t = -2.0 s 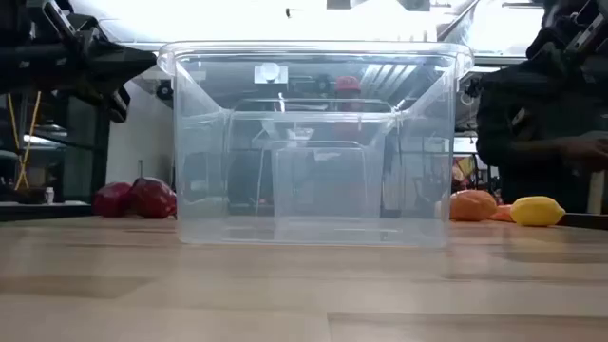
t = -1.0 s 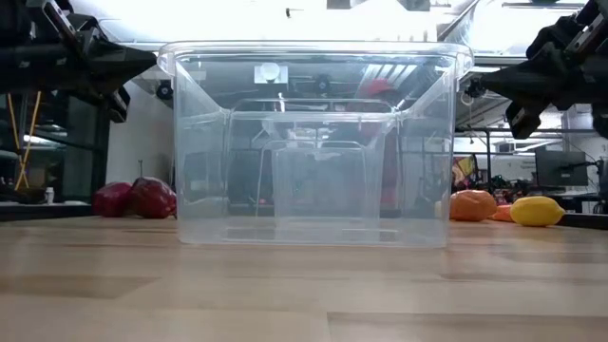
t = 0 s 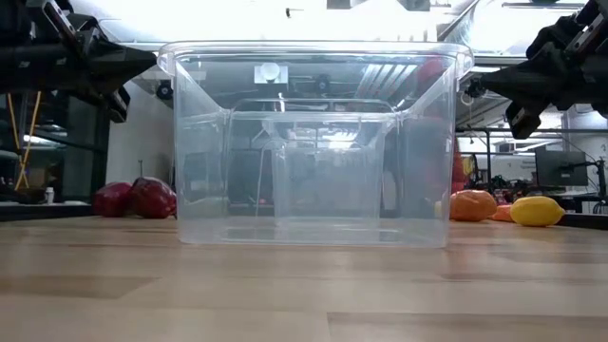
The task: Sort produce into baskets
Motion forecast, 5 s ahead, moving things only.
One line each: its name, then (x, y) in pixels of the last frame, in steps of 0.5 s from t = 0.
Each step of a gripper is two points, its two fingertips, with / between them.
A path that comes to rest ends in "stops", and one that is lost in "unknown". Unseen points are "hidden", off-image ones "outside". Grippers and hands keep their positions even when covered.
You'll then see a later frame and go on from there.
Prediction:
robot's left gripper: (160, 63)/(160, 63) (161, 40)/(161, 40) (222, 32)/(222, 32) (223, 144)/(241, 133) (202, 197)/(225, 194) (197, 214)/(222, 216) (203, 208)/(211, 210) (224, 100)/(232, 97) (277, 29)/(282, 19) (332, 74)/(340, 61) (339, 100)/(351, 76)

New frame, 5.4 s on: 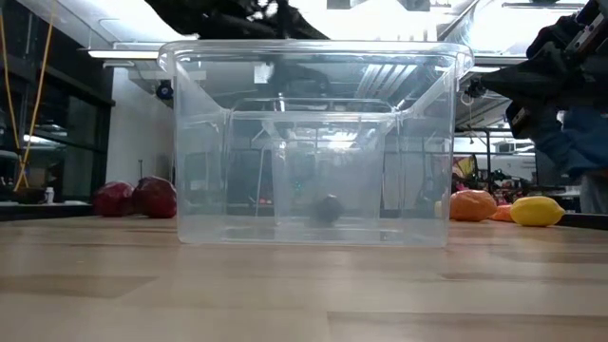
dark avocado: (326, 210) (301, 207) stops
dark red apple: (156, 198) (156, 198) (156, 198) (156, 198) (156, 198) (156, 198) (156, 197) (157, 197) (170, 158) (204, 60) hidden
robot's left gripper: (323, 72)/(331, 43) (205, 116)/(217, 113) (171, 148)/(179, 150) (182, 150)/(186, 151) (182, 148)/(189, 151) (174, 167)/(181, 171) (158, 180)/(159, 187) (157, 196)/(156, 205) (160, 180)/(159, 185) (234, 74)/(242, 47) outside

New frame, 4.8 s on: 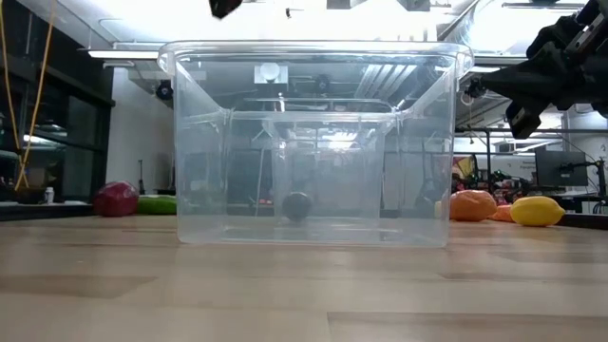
dark avocado: (296, 206) (310, 208) (333, 210) (338, 211) stops
robot's left gripper: outside outside outside outside outside outside outside outside outside outside (295, 6)/outside

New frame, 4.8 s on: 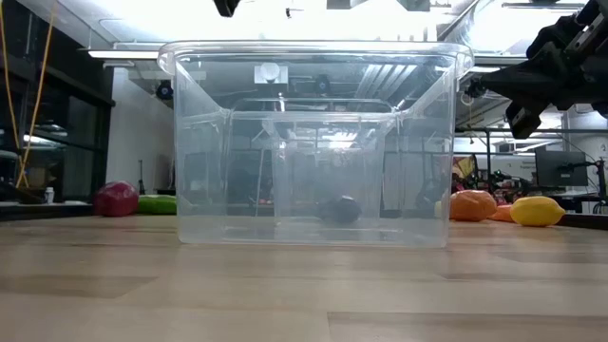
dark red apple: hidden (268, 6) (267, 6) (271, 11) (280, 48) (281, 55) (280, 55) (280, 55) (301, 95) (329, 145) (356, 195)
robot's left gripper: outside (283, 31)/outside (283, 36)/outside (283, 33)/outside (288, 93)/(286, 55) (289, 97)/(276, 65) (289, 97)/(273, 68) (288, 99)/(275, 70) (296, 96)/(286, 72) (294, 78)/(280, 55) (209, 85)/(205, 84)

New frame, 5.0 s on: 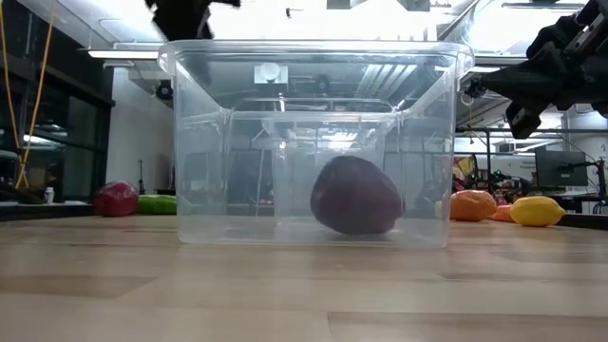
bright red round fruit: hidden hidden hidden hidden hidden hidden hidden hidden (342, 73) (340, 85) (339, 87)
robot's left gripper: (209, 85)/(205, 84) (126, 96)/(97, 78) outside outside outside outside outside outside (343, 81)/(363, 57) (337, 99)/(358, 78) (337, 98)/(359, 75)

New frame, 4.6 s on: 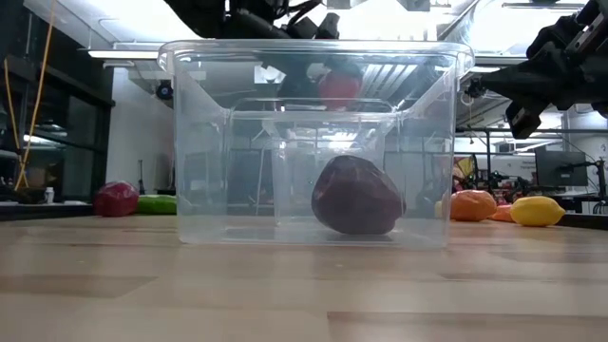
bright red round fruit: (339, 87) (339, 87) (339, 87) (336, 89) (330, 94) (315, 189) (310, 199) stops
robot's left gripper: (337, 98)/(359, 77) (337, 98)/(359, 75) (337, 97)/(359, 76) (337, 97)/(359, 76) (323, 97)/(350, 83) (322, 104)/(351, 85) (325, 118)/(351, 98) (342, 32)/outside outside (237, 28)/outside (251, 65)/(273, 37)
robot's right gripper: (482, 83)/(482, 83) (482, 83)/(482, 83) (482, 83)/(482, 83) (482, 83)/(482, 83) (482, 83)/(481, 83) (481, 83)/(481, 83) (482, 83)/(482, 83) (481, 83)/(481, 83) (484, 38)/(484, 38) (427, 98)/(428, 98) (433, 144)/(433, 144)

